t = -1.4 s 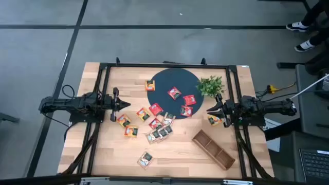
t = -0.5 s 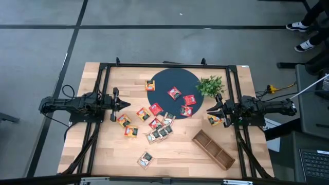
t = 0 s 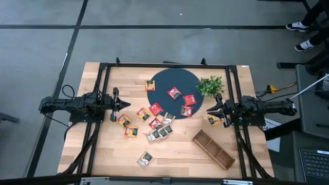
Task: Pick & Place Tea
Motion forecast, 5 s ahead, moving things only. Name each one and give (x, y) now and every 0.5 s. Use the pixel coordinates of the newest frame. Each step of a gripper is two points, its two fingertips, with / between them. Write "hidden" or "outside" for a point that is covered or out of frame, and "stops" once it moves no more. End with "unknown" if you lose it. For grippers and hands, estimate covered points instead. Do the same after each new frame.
robot's left gripper: (131, 105)/(131, 105) (131, 105)/(131, 105) (131, 105)/(131, 105) (131, 105)/(131, 105) (131, 105)/(131, 105) (131, 105)/(131, 105) (130, 100)/(130, 101) (131, 98)/(131, 99) (139, 108)/(139, 108) (147, 122)/(147, 122) (153, 129)/(153, 129)
robot's right gripper: (207, 113)/(207, 111) (207, 113)/(207, 111) (207, 113)/(207, 111) (207, 113)/(207, 111) (210, 110)/(209, 108) (222, 108)/(221, 106) (204, 105)/(203, 102) (183, 106)/(183, 103) (178, 114)/(178, 112) (174, 126)/(175, 125) (173, 131)/(173, 130)

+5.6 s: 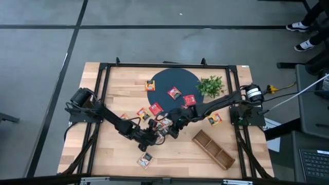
beige tea packet: (160, 134) (160, 134) (161, 134) (162, 132) (163, 130) (164, 127) (164, 120) stops
robot's left gripper: (158, 136)/(158, 136) (157, 134)/(157, 134) (160, 134)/(160, 134) (160, 134)/(160, 134) (159, 133)/(159, 133) (161, 122)/(161, 123) (160, 118)/(161, 122) (160, 115)/(161, 119) (160, 120)/(160, 120) (159, 123)/(159, 123) (159, 123)/(159, 123)
robot's right gripper: (167, 134)/(169, 130) (167, 134)/(169, 131) (168, 134)/(170, 131) (167, 136)/(169, 133) (168, 135)/(168, 134) (172, 127)/(172, 127) (166, 121)/(166, 121) (165, 121)/(165, 121) (165, 128)/(166, 126) (169, 125)/(169, 120) (166, 124)/(167, 119)

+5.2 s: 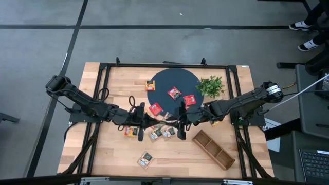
beige tea packet: (164, 122) (168, 123) (186, 131) (212, 144) (221, 149) (219, 148) (216, 145) (215, 143) stops
robot's left gripper: (160, 122)/(160, 122) (160, 122)/(160, 124) (158, 124)/(158, 129) (159, 126)/(159, 130) (159, 126)/(159, 130) (159, 126)/(159, 130) (159, 126)/(159, 130) (159, 126)/(159, 130) (154, 130)/(154, 133) (151, 134)/(151, 135) (149, 132)/(149, 132)
robot's right gripper: (166, 125)/(166, 121) (169, 130)/(169, 130) (195, 134)/(196, 134) (219, 145)/(219, 145) (226, 146)/(226, 146) (223, 146)/(223, 146) (218, 144)/(219, 143) (214, 140)/(218, 137) (186, 137)/(188, 132) (168, 137)/(170, 132) (162, 138)/(163, 134)

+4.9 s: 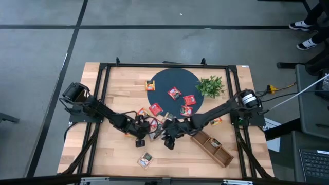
beige tea packet: (155, 135) (156, 136) (157, 137) (157, 138) (157, 140) (157, 140) (159, 140) (163, 138) stops
robot's left gripper: (148, 132)/(148, 133) (149, 132)/(149, 132) (149, 133)/(149, 133) (153, 132)/(153, 132) (150, 140)/(150, 140) (149, 142)/(149, 143) (151, 140)/(151, 140) (158, 141)/(158, 141) stops
robot's right gripper: (162, 139)/(164, 135) (161, 137)/(163, 133) (164, 144)/(165, 140) (164, 143)/(165, 139) (165, 145)/(166, 141) (166, 147)/(167, 143) (167, 149)/(168, 145) (172, 144)/(174, 140) (173, 141)/(176, 137) (170, 140)/(173, 137) (170, 138)/(171, 137)

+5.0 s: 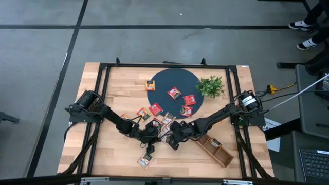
beige tea packet: (166, 138) (165, 140) (160, 136) (158, 130) (158, 128) (161, 127) (163, 129) (163, 130) (171, 132) (198, 135) (211, 141)
robot's left gripper: (160, 141)/(160, 141) (161, 136)/(161, 136) (159, 130)/(159, 133) (155, 129)/(156, 133) (155, 131)/(155, 132) (159, 132)/(159, 132) (161, 129)/(161, 129) (160, 130)/(160, 130) (159, 131)/(159, 133) (161, 124)/(161, 127) (162, 116)/(161, 118)
robot's right gripper: (170, 138)/(171, 137) (170, 139)/(170, 139) (162, 135)/(162, 135) (159, 133)/(159, 133) (159, 135)/(159, 134) (166, 135)/(166, 131) (168, 133)/(169, 128) (166, 132)/(166, 131) (173, 137)/(173, 137) (206, 136)/(206, 136) (220, 142)/(220, 142)

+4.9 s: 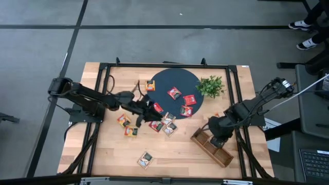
robot's left gripper: (163, 117)/(162, 119) (156, 120)/(154, 121) (155, 122)/(154, 123) (156, 122)/(154, 123) (156, 120)/(155, 122) (159, 119)/(159, 121) (164, 127)/(164, 127) (167, 131)/(167, 131) stops
robot's right gripper: (220, 142)/(220, 142) (221, 144)/(221, 144) (222, 143)/(223, 143) (223, 144)/(223, 143) (218, 146)/(221, 142) (198, 136)/(199, 132) (183, 126)/(185, 124) (177, 129)/(179, 126) (176, 126)/(178, 124) (175, 128)/(177, 126) (175, 127)/(175, 127)

